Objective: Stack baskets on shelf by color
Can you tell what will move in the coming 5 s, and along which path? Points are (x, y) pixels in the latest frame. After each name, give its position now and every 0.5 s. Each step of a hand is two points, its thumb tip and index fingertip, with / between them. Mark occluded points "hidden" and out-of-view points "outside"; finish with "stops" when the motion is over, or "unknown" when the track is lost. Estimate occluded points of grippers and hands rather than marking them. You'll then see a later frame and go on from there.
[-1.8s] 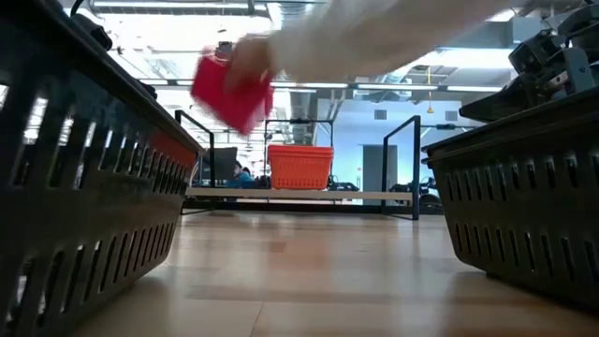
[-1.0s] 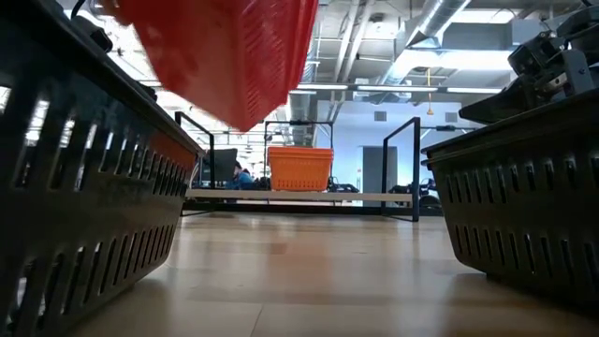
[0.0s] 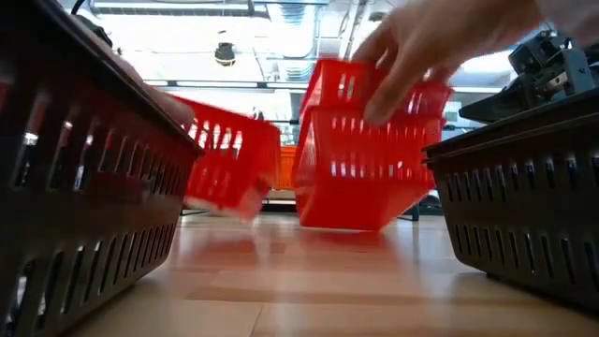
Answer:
red plastic basket: (217, 155) (235, 194) (231, 201) (221, 200) (210, 199) (201, 199) (196, 198) stops
red plastic basket: (367, 170) (383, 196) (385, 202) (384, 203) (384, 203) (384, 203) (383, 203) (371, 203) (352, 202) stops
red plastic basket: (374, 117) (384, 183) (389, 157) (394, 109) (378, 112) (328, 199) (310, 198) (291, 197) (273, 201) stops
black plastic basket: (533, 198) (533, 198) (533, 198) (533, 198) (533, 198) (533, 198) (533, 198) (533, 198) (533, 198) (436, 121) (314, 24)
hand on the left: (190, 120)/(168, 126) (184, 149)/(168, 146) (209, 161)/(190, 157) (242, 168)/(217, 166) (259, 174)/(232, 173) (235, 169)/(217, 172) (237, 163)/(216, 166) (235, 160)/(213, 164) (225, 158)/(207, 164) outside outside
hand on the right: (374, 118)/(354, 67) (398, 169)/(368, 140) (368, 135)/(353, 113) (326, 81)/(331, 60) (282, 70)/(307, 65) (276, 170)/(280, 161) (330, 171)/(320, 158) (335, 155)/(337, 159) (292, 157)/(310, 165) outside outside

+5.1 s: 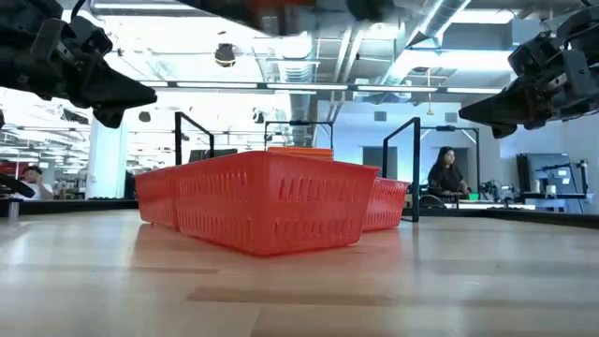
red plastic basket: (356, 203) (356, 203) (356, 203) (356, 203) (356, 203) (361, 204) (557, 67) (568, 124) (579, 181) (585, 215) (585, 215)
black plastic basket: hidden hidden hidden hidden hidden hidden hidden hidden hidden (94, 39) (55, 112)
black plastic basket: (290, 5) (550, 188) (546, 202) (540, 203) (532, 213) stops
black plastic basket: hidden hidden hidden hidden hidden hidden hidden hidden hidden (108, 30) (227, 74)
hand on the left: outside (479, 148)/(478, 176) (464, 166)/(472, 183) (449, 167)/(445, 184) (445, 167)/(418, 192) (369, 176)/(351, 180) (510, 26)/(533, 33) outside outside outside outside

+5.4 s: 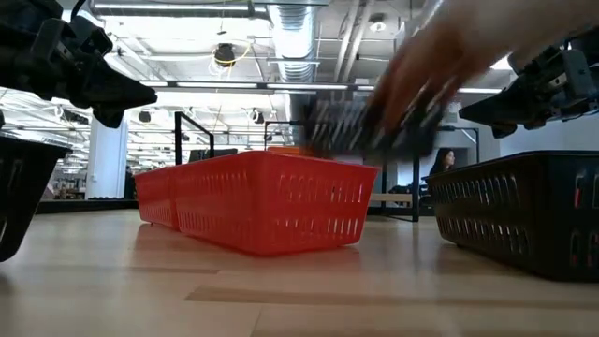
red plastic basket: (194, 198) (194, 198) (194, 198) (194, 198) (194, 198) (188, 198) (180, 198) hidden hidden hidden hidden
black plastic basket: (9, 198) (7, 198) (7, 198) (7, 198) (7, 198) (7, 198) (15, 175) (33, 117) (30, 125) (0, 170) (0, 170)
black plastic basket: (532, 213) (532, 213) (532, 213) (523, 213) (515, 213) (510, 213) stops
black plastic basket: (370, 126) (354, 204) stops
orange plastic basket: (300, 163) (300, 163) (296, 53) hidden hidden hidden hidden hidden hidden hidden hidden
orange plastic basket: (300, 168) (300, 168) (300, 168) (300, 168) (300, 168) (300, 168) (300, 168) (300, 168) (300, 168) (300, 168) (295, 156)
hand on the right: (387, 129)/(370, 112) (298, 150)/(287, 148) (298, 45)/(285, 33) (394, 81)/(400, 77) (490, 117)/(516, 121) (411, 153)/(450, 151) (178, 159)/(200, 140) (108, 122)/(80, 103) (143, 115)/(108, 101) (164, 136)/(136, 124) (292, 147)/(282, 139)

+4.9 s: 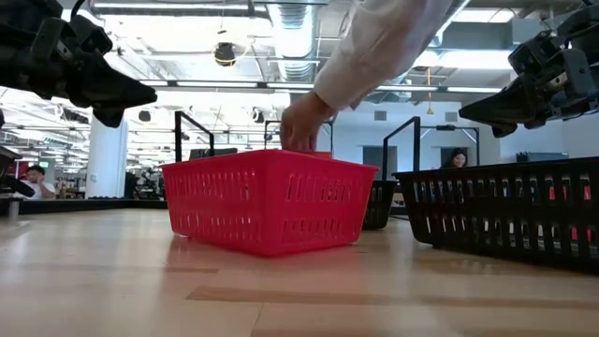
black plastic basket: (0, 170) (0, 170) (0, 170) (0, 170) (0, 170) (0, 170) (0, 170) (5, 181) (18, 200) (27, 197) (8, 197)
orange plastic basket: (300, 168) (271, 106) (227, 152) (183, 198) stops
orange plastic basket: (300, 173) (300, 173) hidden hidden (264, 173) stops
hand on the right: (296, 155)/(285, 152) (275, 112)/(273, 89) (279, 125)/(286, 119) (283, 139)/(299, 150) (280, 158)/(296, 165) (463, 114)/(491, 122) outside (296, 84)/(278, 72) (26, 159)/(5, 132) (77, 166)/(19, 137) (64, 159)/(43, 139)

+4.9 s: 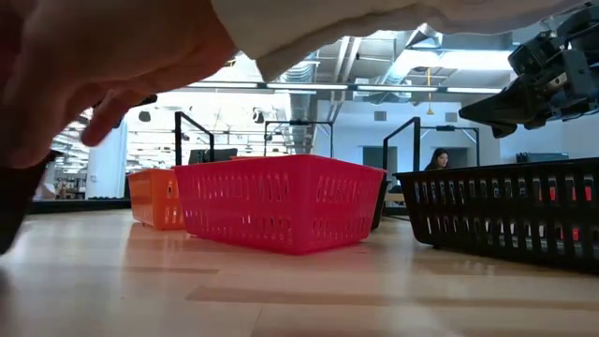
red plastic basket: (280, 203) (280, 203) (278, 203) (278, 203) (278, 203) (286, 203) (295, 203) (303, 203) stops
black plastic basket: (5, 197) (21, 198) (28, 198) (17, 197) (15, 197) (23, 197) (33, 197) (42, 197) stops
black plastic basket: (510, 213) (510, 213) (510, 213) (510, 213) (510, 213) (510, 213) (510, 213) (510, 213) (510, 213) (526, 213) (539, 213)
black plastic basket: (343, 204) (343, 204) (343, 204) (343, 204) (343, 204) (349, 204) (358, 205) (365, 205) (365, 205) (365, 205) (372, 205)
orange plastic basket: (180, 198) (180, 198) (180, 198) (180, 198) (180, 198) (189, 199) (200, 199) (210, 199) stops
orange plastic basket: (264, 173) (264, 173) (278, 96) (66, 105) (59, 182) (49, 199) (38, 200) (28, 201) stops
hand on the left: outside outside outside outside outside outside outside outside (206, 33)/(183, 37) (496, 101)/(462, 120) (426, 126)/(395, 139)
hand on the right: (21, 163)/(0, 140) (240, 145)/(217, 134) (316, 85)/(300, 68) (9, 66)/(23, 47) (5, 119)/(4, 101) (95, 135)/(88, 117) (209, 143)/(198, 124) (337, 108)/(351, 122) outside outside outside

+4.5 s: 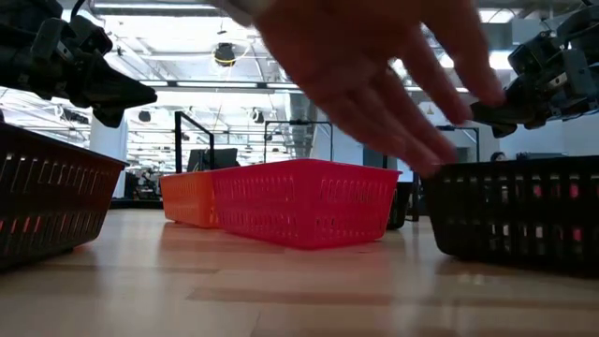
red plastic basket: (303, 203) (303, 203) (303, 203) (306, 203) (314, 204) (320, 204) stops
black plastic basket: (526, 213) (539, 213) (552, 213) (560, 214) (562, 215) (563, 215) (556, 215) (537, 214) (550, 215) stops
black plastic basket: (365, 205) (372, 205) (379, 206) (386, 206) (392, 206) stops
hand on the left: (496, 101)/(462, 120) (426, 126)/(395, 139) (356, 151)/(328, 157) (314, 167)/(289, 169) (314, 167)/(292, 170) (368, 163)/(355, 167) (585, 145)/(597, 152) (585, 126)/(597, 140) outside outside outside
hand on the right: outside outside outside outside outside outside outside outside outside (290, 21)/(365, 21) (116, 81)/(146, 123)

